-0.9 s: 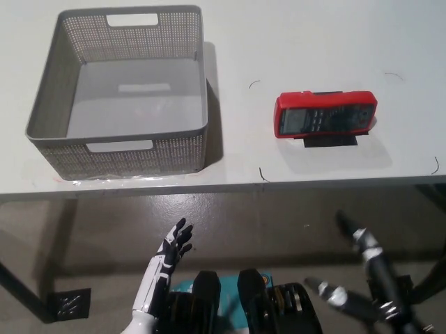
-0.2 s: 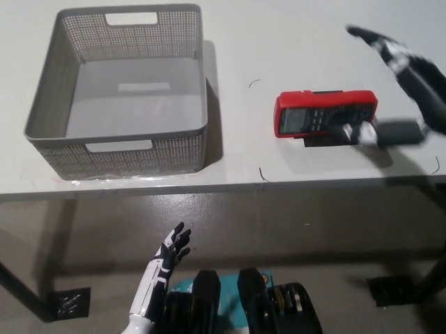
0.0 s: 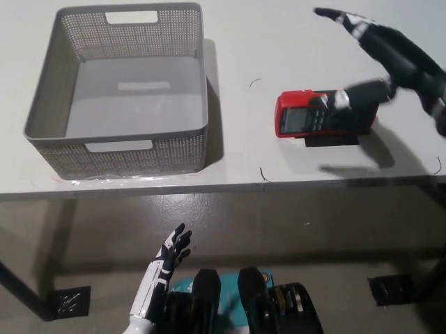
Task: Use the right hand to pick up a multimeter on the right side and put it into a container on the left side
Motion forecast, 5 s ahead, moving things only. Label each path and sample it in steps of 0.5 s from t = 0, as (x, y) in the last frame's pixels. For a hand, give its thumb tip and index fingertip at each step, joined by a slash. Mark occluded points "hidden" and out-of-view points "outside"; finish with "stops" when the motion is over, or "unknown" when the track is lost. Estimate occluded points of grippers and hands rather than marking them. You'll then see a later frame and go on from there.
red multimeter: (325, 114) (328, 113) (328, 113) (328, 113) (328, 113) (325, 112) (348, 93) (380, 90) (337, 88) (272, 30) (216, 7)
left robot hand: (171, 249)/(183, 224) (174, 250)/(185, 225) (174, 246)/(187, 223) (174, 245)/(187, 221) (174, 243)/(187, 219) (174, 239)/(187, 215) (174, 243)/(186, 219) (173, 251)/(185, 228) (173, 256)/(185, 232) (172, 264)/(185, 241) (177, 267)/(189, 244)
right robot hand: (309, 102)/(314, 10) (302, 104)/(307, 49) (296, 102)/(297, 54) (303, 125)/(307, 77) (310, 140)/(316, 91) (311, 129)/(321, 91) (336, 101)/(358, 73) (371, 83)/(394, 83) (341, 80)/(355, 83) (279, 22)/(291, 30) outside

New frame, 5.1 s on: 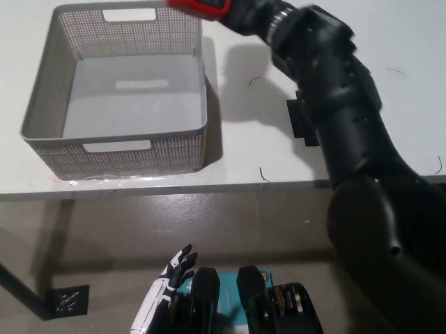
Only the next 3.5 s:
red multimeter: (204, 2) (143, 50) (146, 75) (131, 102) (126, 108) stops
left robot hand: (178, 268)/(190, 245) (187, 271)/(199, 250) (192, 275)/(205, 252) (199, 279)/(213, 255) (201, 282)/(215, 258) (198, 285)/(212, 262) (192, 280)/(205, 259) (178, 263)/(191, 241)
right robot hand: outside (121, 60)/(144, 46) (131, 60)/(154, 38) (124, 47)/(149, 15) (155, 40)/(183, 14) (240, 92)/(265, 47) (295, 203)/(321, 149) (314, 278)/(336, 216)

